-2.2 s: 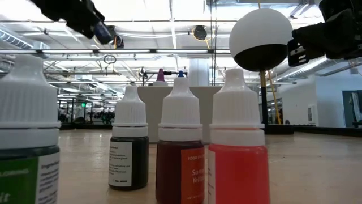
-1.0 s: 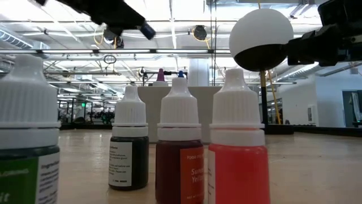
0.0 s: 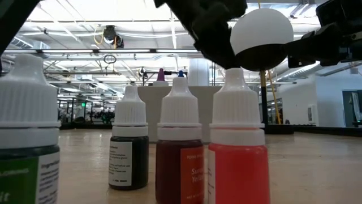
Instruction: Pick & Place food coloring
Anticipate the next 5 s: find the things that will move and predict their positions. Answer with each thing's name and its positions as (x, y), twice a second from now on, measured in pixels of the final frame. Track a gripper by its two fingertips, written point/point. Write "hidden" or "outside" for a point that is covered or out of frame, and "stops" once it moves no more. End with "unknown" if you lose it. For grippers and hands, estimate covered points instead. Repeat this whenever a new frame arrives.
robot's left gripper: (241, 69)/(242, 69) (236, 90)/(237, 90) (236, 106)/(237, 106) (234, 121)/(234, 122) (233, 120)/(234, 122) (208, 57)/(206, 56) (136, 72)/(136, 72) (131, 98)/(131, 98) (135, 125)/(135, 125) (137, 130)/(137, 130) (133, 133)/(133, 133)
robot's right gripper: (285, 61)/(285, 61) (285, 63)/(285, 63) (285, 63)/(285, 63) (285, 63)/(285, 63) (285, 64)/(285, 64) (285, 64)/(285, 64) (285, 72)/(285, 72) (273, 100)/(273, 100) (267, 126)/(267, 126) (240, 136)/(240, 136) (241, 140)/(241, 140)

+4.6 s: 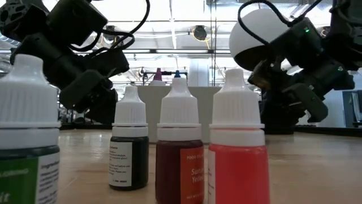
red food coloring bottle: (238, 146) (238, 146) (238, 146) (238, 146) (238, 146) (238, 146) (238, 146) (238, 146) (237, 146) (236, 146) (246, 144)
sunset yellow food coloring bottle: (180, 145) (180, 145) (180, 145) (180, 145) (180, 145) (180, 145) (180, 145) (180, 145) (178, 144) (169, 140) (169, 140)
robot's left gripper: (137, 131)/(137, 131) (128, 131)/(128, 131) (116, 32)/(116, 32) (93, 26)/(93, 26) (95, 31)/(94, 31) (96, 30)/(94, 28) (94, 33)/(94, 32) (96, 29)/(94, 28) (95, 37)/(92, 35) (94, 40)/(91, 38) (94, 40)/(91, 38)
robot's right gripper: (239, 139)/(239, 139) (245, 141)/(245, 141) (262, 116)/(262, 116) (256, 84)/(256, 84) (241, 23)/(237, 27) outside/(235, 3) outside (258, 13)/(205, 44) (244, 48)/(201, 74) (229, 124)/(193, 126) (224, 127)/(207, 128)

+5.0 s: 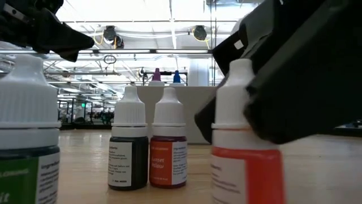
red food coloring bottle: (246, 144) (226, 1) (218, 35) (209, 69) (204, 85) (203, 91) (210, 92) hidden hidden hidden hidden
robot's left gripper: (94, 40)/(91, 38) (94, 40)/(92, 37) (93, 44)/(91, 42) (94, 42)/(91, 42) (92, 50)/(89, 50) (92, 53)/(89, 53) (92, 53)/(89, 53) (92, 53)/(89, 53) (92, 49)/(90, 49) stops
robot's right gripper: (224, 127)/(207, 128) outside (225, 46)/(223, 47) (205, 63)/(204, 64) (199, 83)/(198, 83) (199, 83)/(198, 83) (210, 91)/(208, 91) (212, 97)/(210, 97) (213, 97)/(211, 97) (209, 98)/(207, 98) (203, 101)/(202, 100)

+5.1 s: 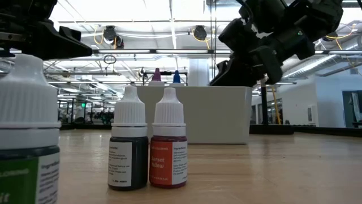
robot's left gripper: (92, 49)/(90, 49) (92, 50)/(89, 50) (92, 50)/(89, 50) (92, 50)/(89, 50) (92, 50)/(89, 50) (92, 50)/(89, 50) (92, 49)/(90, 49) (94, 42)/(91, 41) (94, 43)/(91, 43) outside outside
robot's right gripper: (204, 95)/(202, 95) (198, 91)/(197, 91) (195, 105)/(195, 104) (196, 106)/(195, 106) (195, 106)/(195, 105) (195, 101)/(194, 100) (234, 30)/(233, 30) (268, 56)/(268, 56) (274, 51)/(274, 51) (274, 51)/(274, 51) (274, 59)/(274, 59)

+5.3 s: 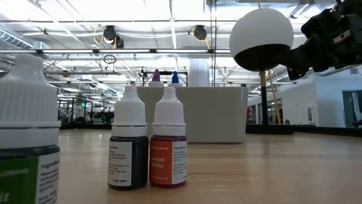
green food coloring bottle: (26, 142) (26, 142) (14, 142) (7, 142) (7, 142) (7, 142) (7, 142) (6, 142) (4, 142) stops
robot's left gripper: outside (81, 29)/outside (63, 94)/outside (72, 101)/outside (57, 97)/outside (73, 120)/outside (67, 130)/outside (41, 176)/outside (25, 161)/outside (58, 128)/outside (70, 129)/outside

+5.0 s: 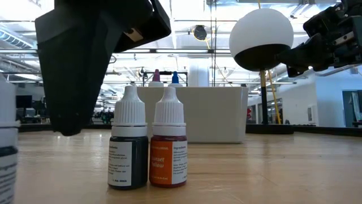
green food coloring bottle: (1, 142) (18, 142) (115, 18) (126, 5) (136, 22) (162, 38) (197, 48) (216, 72) hidden hidden hidden
robot's left gripper: (70, 129)/outside (34, 126)/outside (122, 16)/(108, 9) outside (137, 24)/(135, 22) (164, 39)/(160, 40) (196, 43)/(194, 44) (226, 63)/(223, 64) (227, 94)/(224, 95) (222, 118)/(219, 119) (223, 119)/(218, 122)
robot's right gripper: (276, 64)/(276, 64) (276, 64)/(276, 64) (276, 67)/(276, 67) (277, 68)/(277, 68) (277, 72)/(277, 72) (277, 71)/(277, 71) (275, 66)/(275, 66) stops

